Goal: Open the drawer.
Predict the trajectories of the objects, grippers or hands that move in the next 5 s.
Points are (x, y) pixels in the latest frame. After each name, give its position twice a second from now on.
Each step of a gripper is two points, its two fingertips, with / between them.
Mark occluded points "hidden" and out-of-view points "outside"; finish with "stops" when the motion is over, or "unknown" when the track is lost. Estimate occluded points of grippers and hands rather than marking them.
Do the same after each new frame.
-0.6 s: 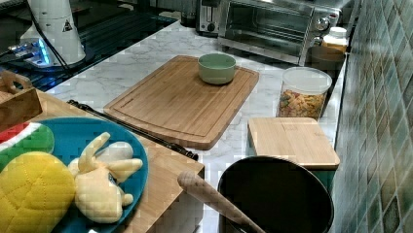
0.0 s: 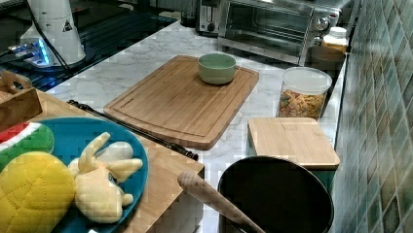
black robot gripper: outside outside (173, 44)/(201, 35) (163, 56)/(193, 48) (148, 76)/(180, 69) (134, 91)/(169, 84) (123, 103)/(159, 96) (111, 115)/(150, 108) (107, 124)/(147, 117) (114, 131)/(153, 124) (120, 138)/(160, 130)

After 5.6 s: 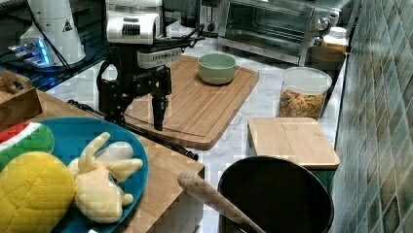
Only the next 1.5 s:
wooden drawer with black handle: (97, 172) (116, 155) (136, 137) (151, 122)
black robot gripper: (119, 136)/(158, 130) (139, 123)/(175, 117) (160, 109)/(191, 104) (176, 98)/(205, 94)

